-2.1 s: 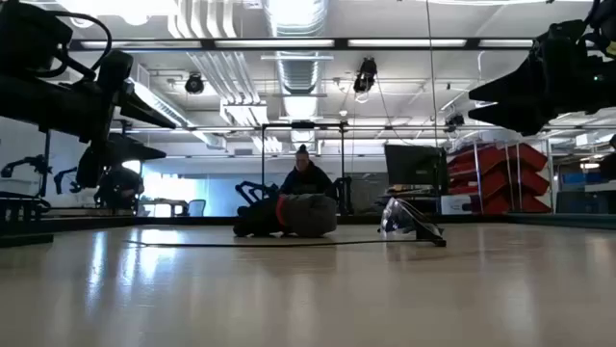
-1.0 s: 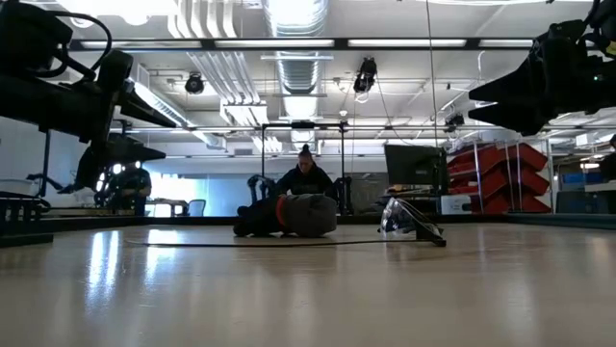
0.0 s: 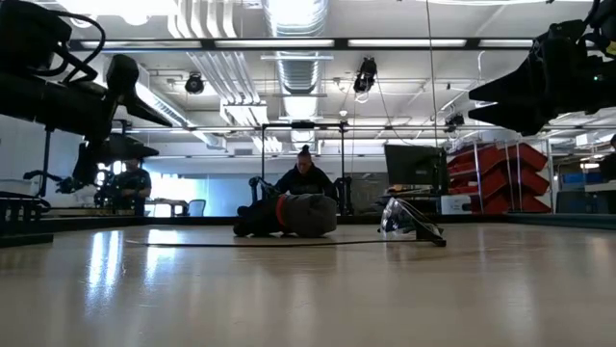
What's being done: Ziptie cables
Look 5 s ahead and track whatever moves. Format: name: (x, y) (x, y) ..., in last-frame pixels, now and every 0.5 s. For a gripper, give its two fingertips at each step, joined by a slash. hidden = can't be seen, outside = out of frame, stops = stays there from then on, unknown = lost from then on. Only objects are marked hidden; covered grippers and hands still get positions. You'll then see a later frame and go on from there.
black zip tie: (285, 245) (285, 245) (285, 245) (285, 245) (285, 245) (285, 245) (285, 245) (280, 237) (266, 216) (253, 196) (254, 201)
left gripper: (159, 152)/(172, 125) (177, 131)/(184, 105) (192, 117)/(193, 94) (211, 126)/(207, 104) (248, 163)/(243, 147) (306, 195)/(305, 183) (365, 227)/(366, 219) (395, 236)/(398, 231) (382, 213)/(386, 207) (369, 189)/(374, 183) (373, 190)/(377, 184)
right gripper: (468, 115)/(469, 94) (468, 115)/(469, 94) (468, 115)/(469, 94) (468, 115)/(469, 94) (468, 115)/(469, 94) (468, 115)/(469, 94) (468, 115)/(469, 94) (468, 113)/(469, 90) (468, 107)/(468, 79) (468, 102)/(468, 69) outside

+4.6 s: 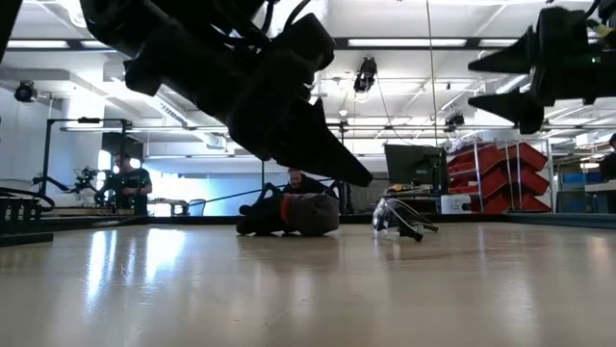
black zip tie: (250, 192) (255, 203) (259, 215) (268, 231) (285, 251) (313, 255) (308, 255) (286, 251) (278, 244) (276, 240) (277, 237)
bundle of multicolored cables: hidden hidden hidden hidden hidden hidden hidden (592, 164) (558, 176) (526, 187) (515, 209)
left gripper: (367, 184)/(372, 178) (374, 191)/(379, 186) (382, 198)/(386, 193) (397, 216)/(400, 211) (424, 245)/(429, 238) (468, 253)/(473, 245) (462, 254)/(467, 245) (427, 241)/(431, 235) (411, 227)/(414, 223) (403, 218)/(406, 215) (420, 214)/(418, 210)
right gripper: (468, 101)/(468, 67) outside outside outside outside outside outside (502, 110)/(512, 102) (452, 58)/(460, 51) (408, 5)/(413, 3) (393, 21)/(395, 15)

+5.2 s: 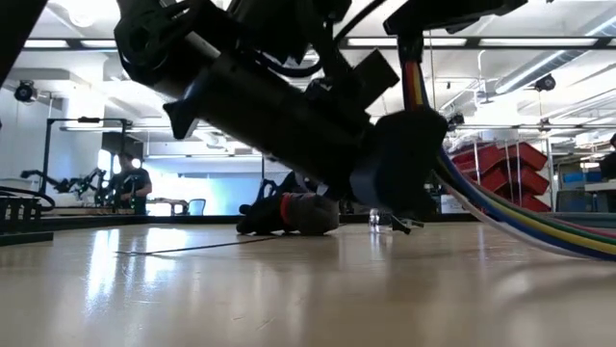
black zip tie: (277, 236) (302, 249) (302, 249) (302, 249) (311, 249) stops
bundle of multicolored cables: (510, 220) (507, 218) (460, 234) (423, 248) (414, 252) stops
left gripper: (428, 212)/(423, 207) (412, 214)/(402, 206) (274, 106)/(277, 95) (231, 89)/(236, 80) (214, 100)/(220, 94) (226, 88)/(231, 79) (251, 55)/(257, 37) (269, 30)/(274, 7) (273, 24)/(277, 1) stops
right gripper: (387, 31)/(387, 23) (383, 34)/(383, 26) (328, 54)/(326, 45) (265, 90)/(262, 83) (238, 147)/(234, 140) (275, 134)/(270, 127) (335, 76)/(331, 66) (363, 55)/(359, 45) (403, 87)/(398, 79) (442, 95)/(436, 88) (455, 105)/(449, 98)

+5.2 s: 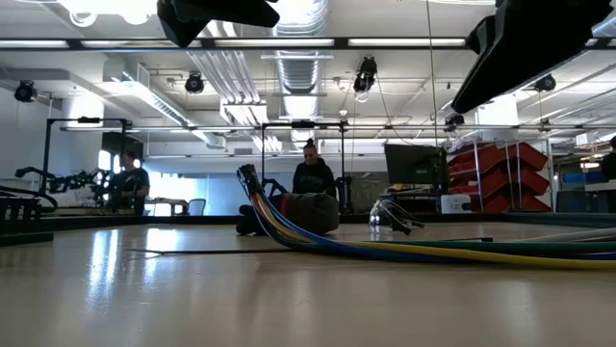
bundle of multicolored cables: (414, 251) (414, 251) (414, 251) (414, 251) (414, 251) (416, 250) (418, 250) (419, 249) (419, 249) (428, 245) (428, 244)
left gripper: (273, 26)/(276, 1) (288, 6)/(289, 1) (284, 47)/(289, 21) (251, 119)/(262, 105) (246, 163)/(260, 152) (255, 183)/(272, 170) (269, 197)/(288, 180) (257, 245)/(276, 231) (262, 244)/(270, 236) (282, 227)/(289, 223) (286, 227)/(292, 223)
right gripper: (456, 114)/(450, 107) (455, 114)/(448, 106) (484, 125)/(474, 117) (509, 192)/(481, 186) (532, 200)/(484, 197) (523, 183)/(477, 182) (506, 160)/(467, 161) (474, 208)/(449, 202) (477, 245)/(459, 244) (468, 218)/(458, 214) (499, 244)/(478, 241)

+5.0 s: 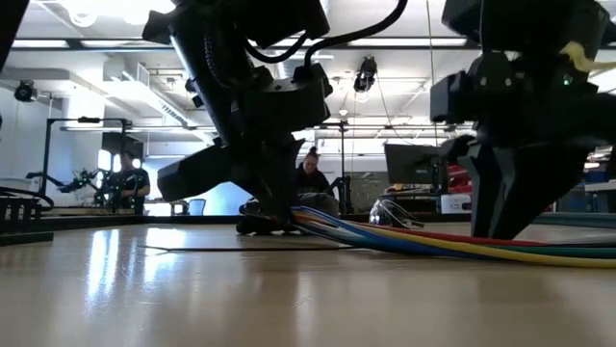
black zip tie: (321, 249) (331, 248) (337, 249) (343, 250) (329, 255) (310, 261) (302, 266) (310, 269) (319, 272) stops
bundle of multicolored cables: (428, 244) (433, 243) (425, 242) (417, 240) (410, 245) (404, 251) stops
gray and black work gloves: (289, 214) (289, 214) (295, 214) (301, 213) (306, 213) (311, 213) stops
left gripper: (286, 227)/(292, 223) (288, 227)/(294, 223) (276, 227)/(282, 222) (264, 226)/(270, 222) (254, 216)/(262, 209) (244, 205)/(255, 194) (238, 204)/(249, 192) (237, 220)/(246, 210) (235, 236)/(243, 227) (249, 243)/(255, 235) (272, 244)/(279, 237)
right gripper: (499, 244)/(478, 241) (494, 247)/(483, 244) (504, 242)/(492, 240) (514, 238)/(502, 236) (504, 236)/(491, 233) (488, 234)/(476, 231) (478, 235)/(466, 231) (476, 240)/(463, 237) (474, 245)/(461, 242) (459, 239)/(447, 236) (437, 226)/(426, 222)

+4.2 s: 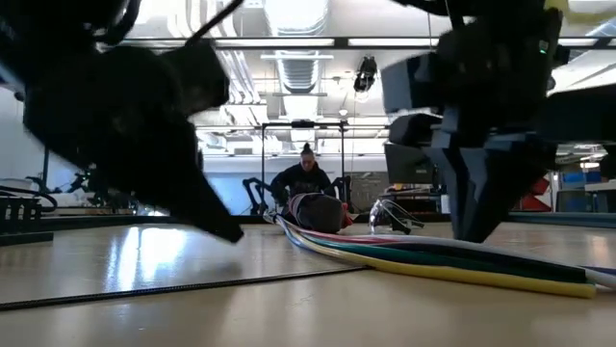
black zip tie: (322, 273) (322, 272) (322, 272) (322, 272) (322, 272) (322, 272) (322, 268) (336, 264) stops
bundle of multicolored cables: (399, 254) (400, 254) (401, 254) (402, 254) (402, 254) (402, 254) (404, 254) (409, 253) stops
left gripper: (235, 242)/(242, 234) (258, 243)/(265, 236) (281, 244)/(288, 237) (304, 246)/(311, 239) (300, 237)/(306, 230) (300, 234)/(306, 227) (263, 240)/(270, 230) (184, 258)/(202, 250) (137, 269)/(162, 261) (137, 259)/(161, 252) (107, 245)/(133, 241)
right gripper: (473, 247)/(460, 244) (450, 234)/(439, 230) (428, 220)/(418, 217) (406, 207)/(397, 203) (439, 229)/(414, 223) (446, 256)/(414, 250) (450, 257)/(434, 254) (505, 253)/(492, 252) (538, 248)/(527, 248) (535, 238)/(524, 238) (534, 228)/(513, 225)

